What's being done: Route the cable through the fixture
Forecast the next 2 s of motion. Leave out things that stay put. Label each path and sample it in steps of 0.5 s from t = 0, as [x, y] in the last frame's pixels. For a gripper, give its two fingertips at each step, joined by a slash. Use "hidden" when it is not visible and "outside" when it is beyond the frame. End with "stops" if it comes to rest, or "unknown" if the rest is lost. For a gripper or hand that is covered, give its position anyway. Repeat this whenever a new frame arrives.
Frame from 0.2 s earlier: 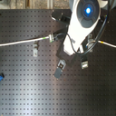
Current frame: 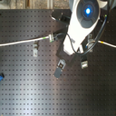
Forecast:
white cable with colored bands: [62, 38] [62, 36] [61, 33] [60, 32] [59, 32]
robot's right gripper: [75, 36]/[75, 34] [69, 33]/[70, 32] [64, 31]/[64, 30] [61, 29]/[61, 28] [59, 30]/[59, 29]

